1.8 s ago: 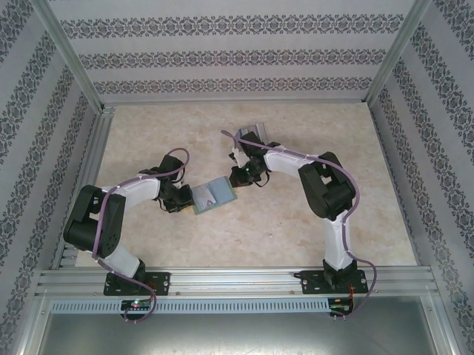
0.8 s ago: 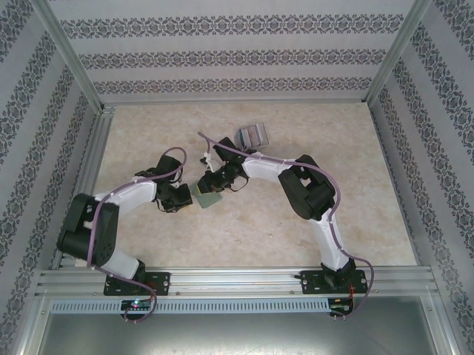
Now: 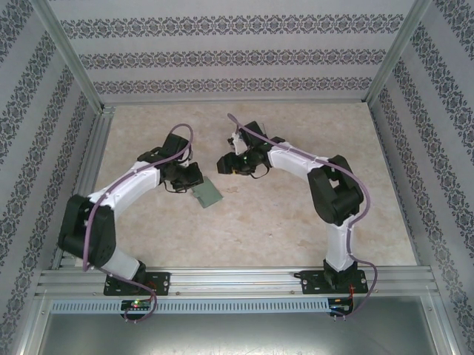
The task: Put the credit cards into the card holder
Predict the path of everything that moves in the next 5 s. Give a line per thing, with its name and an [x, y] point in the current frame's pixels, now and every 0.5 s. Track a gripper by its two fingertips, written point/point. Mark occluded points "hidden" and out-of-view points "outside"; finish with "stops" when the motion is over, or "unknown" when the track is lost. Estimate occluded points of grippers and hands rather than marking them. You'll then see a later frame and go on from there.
green card holder wallet: [207, 192] [205, 195] [224, 183] [253, 175] [250, 190] stops
robot's left gripper: [199, 183]/[201, 182] [196, 197]/[196, 197] [191, 198]/[193, 197] [192, 192]/[194, 192] [189, 193]/[191, 192] [212, 178]/[214, 178] [230, 179]/[233, 178] stops
robot's right gripper: [218, 172]/[229, 172] [206, 190]/[217, 190] [213, 187]/[216, 187] [263, 170]/[266, 168] [232, 191]/[244, 183] [254, 176]/[261, 175] [251, 182]/[257, 180] [254, 182]/[259, 180] [253, 183]/[259, 181] [252, 184]/[260, 181] [257, 181]/[258, 181]

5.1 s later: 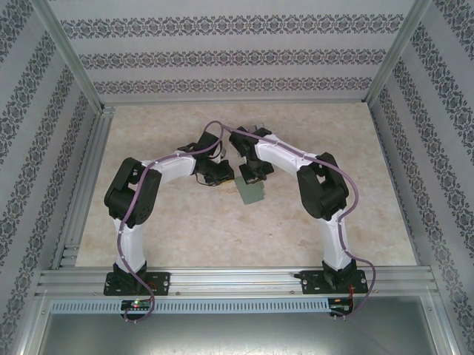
robot's left gripper: [231, 181]/[233, 180] [238, 187]/[241, 186] stops
robot's right gripper: [258, 181]/[258, 181] [255, 183]/[255, 183] [253, 184]/[254, 184] [253, 185]/[254, 185] [253, 187]/[253, 187] [254, 189]/[254, 189] stops

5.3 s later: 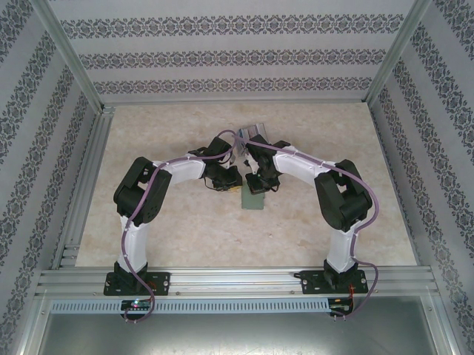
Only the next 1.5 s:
robot's left gripper: [239, 187]/[241, 186] [239, 187]/[241, 186] [198, 170]/[208, 166] [122, 178]/[144, 167]
robot's right gripper: [255, 193]/[256, 193] [254, 194]/[254, 194] [254, 183]/[268, 179] [308, 168]/[335, 171]

